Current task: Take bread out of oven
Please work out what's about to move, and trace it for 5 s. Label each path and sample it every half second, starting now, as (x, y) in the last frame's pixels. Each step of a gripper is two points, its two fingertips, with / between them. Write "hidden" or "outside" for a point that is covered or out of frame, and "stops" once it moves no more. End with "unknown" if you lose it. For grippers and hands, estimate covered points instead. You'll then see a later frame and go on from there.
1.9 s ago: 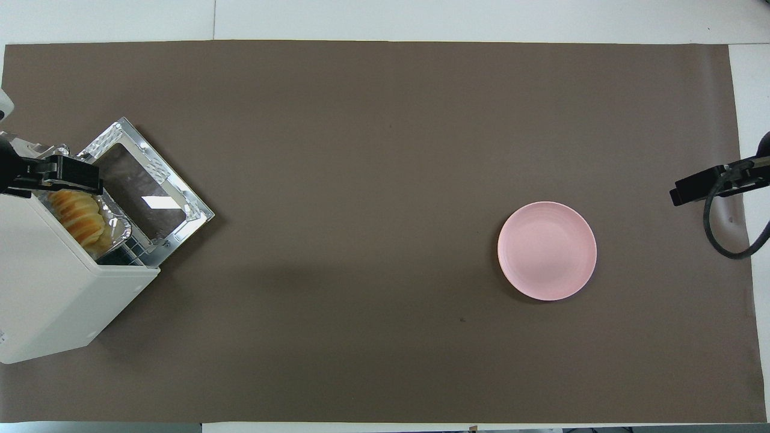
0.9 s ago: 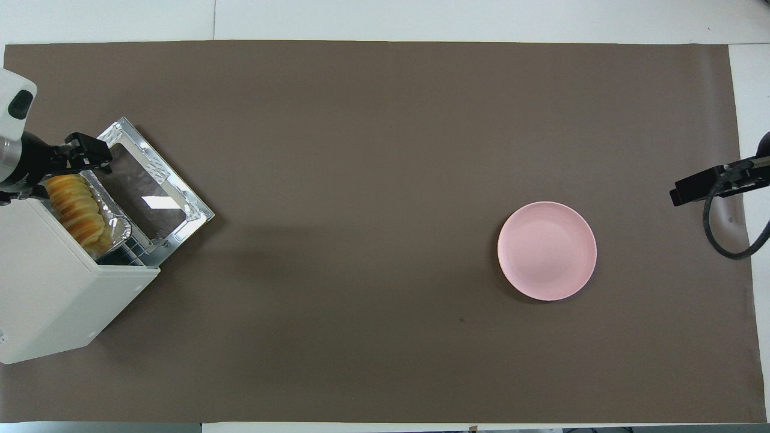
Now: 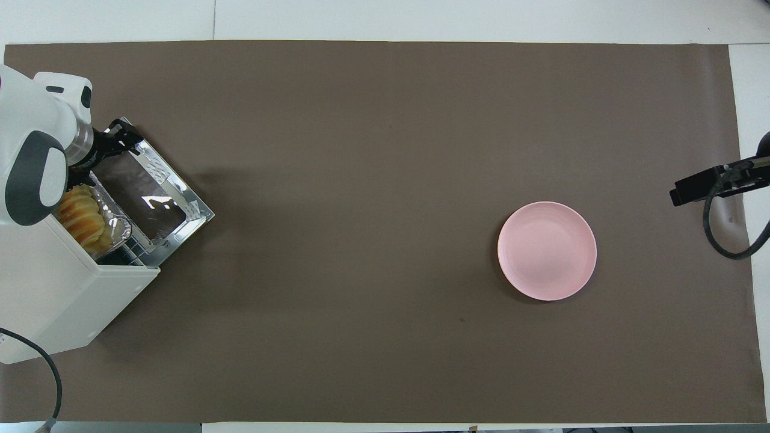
aluminium foil tray: (77, 204) (77, 204) (77, 204) (77, 204) (85, 187) (204, 157) (293, 160) (308, 175) stops
golden ridged bread loaf: (76, 209) (76, 209) (76, 209) (76, 209) (82, 189) (204, 155) (293, 156) (309, 170) stops
robot's left gripper: (131, 150)/(89, 179) (126, 155)/(82, 182) (116, 163)/(70, 188) (126, 179)/(94, 201) (113, 192)/(113, 193) (232, 148)/(232, 148) (334, 175)/(333, 174) (338, 189)/(333, 188) (286, 155)/(239, 154) (132, 175)/(68, 185) (97, 201)/(30, 210)
robot's right gripper: (742, 186)/(679, 200) (742, 186)/(679, 200) (742, 186)/(679, 200) (742, 186)/(678, 200) (742, 186)/(679, 200) (742, 186)/(679, 200) (742, 187)/(679, 200) (742, 187)/(679, 200) (741, 188)/(678, 202) (748, 191)/(682, 202) (632, 191)/(569, 189)

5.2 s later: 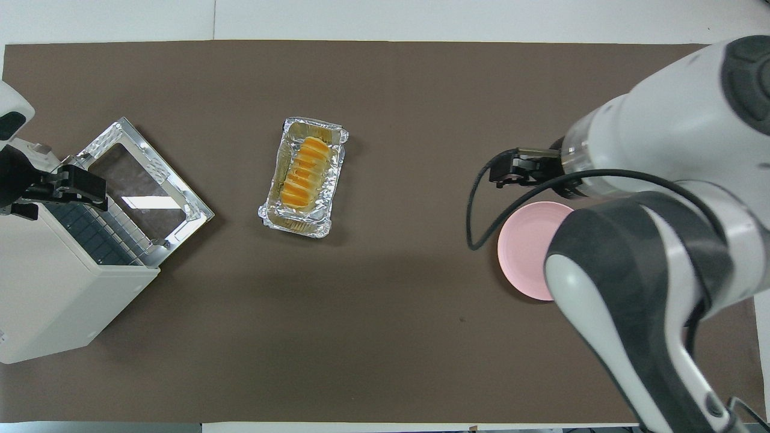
aluminium foil tray: (304, 178) (304, 178) (304, 178) (304, 178) (304, 178) (306, 177) (328, 163) (394, 127) (486, 98) (505, 103) (508, 106)
golden ridged bread loaf: (306, 172) (306, 172) (306, 172) (306, 172) (306, 172) (307, 171) (329, 159) (395, 125) (484, 99) (502, 104) (503, 107)
robot's left gripper: (99, 203)/(33, 212) (88, 202)/(20, 212) (99, 193)/(32, 201) (111, 193)/(44, 200) stops
robot's right gripper: (569, 191)/(510, 183) (438, 212)/(389, 199) (386, 193)/(343, 178) (369, 191)/(327, 178) (367, 196)/(328, 187) (343, 193)/(334, 191) (353, 177)/(352, 177) (425, 137)/(424, 137) (527, 99)/(526, 99) (539, 109)/(538, 109) (553, 108)/(527, 115)

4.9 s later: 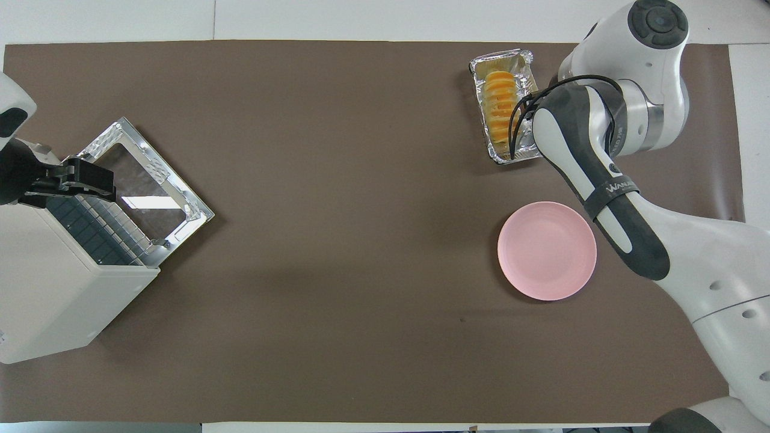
golden ridged bread loaf: (503, 107) (503, 107) (503, 107) (507, 108) (533, 127) (551, 197) (553, 256) (541, 263) stops
robot's right gripper: (555, 109)/(529, 116) (533, 107)/(509, 114) (524, 113)/(494, 122) (511, 119)/(503, 121) (536, 135)/(532, 136) (560, 218)/(556, 219) (561, 272)/(557, 274) (546, 278)/(542, 279) (565, 270)/(533, 280) (632, 226)/(579, 245) (704, 212)/(643, 230)

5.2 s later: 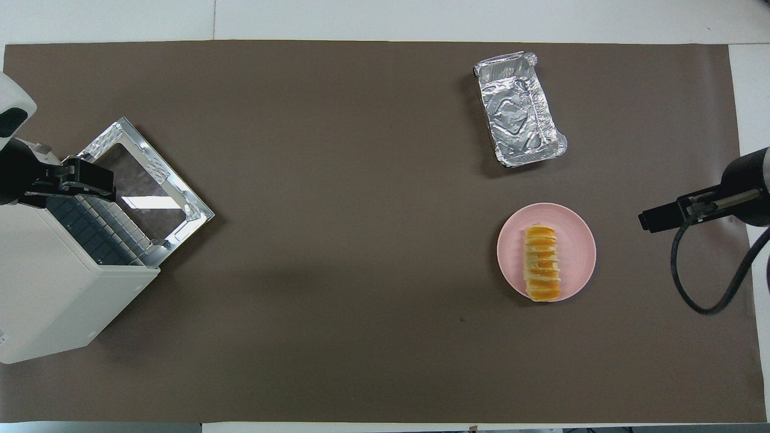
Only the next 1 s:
robot's right gripper: (707, 204)/(647, 222) (712, 195)/(650, 204) (726, 197)/(662, 207)

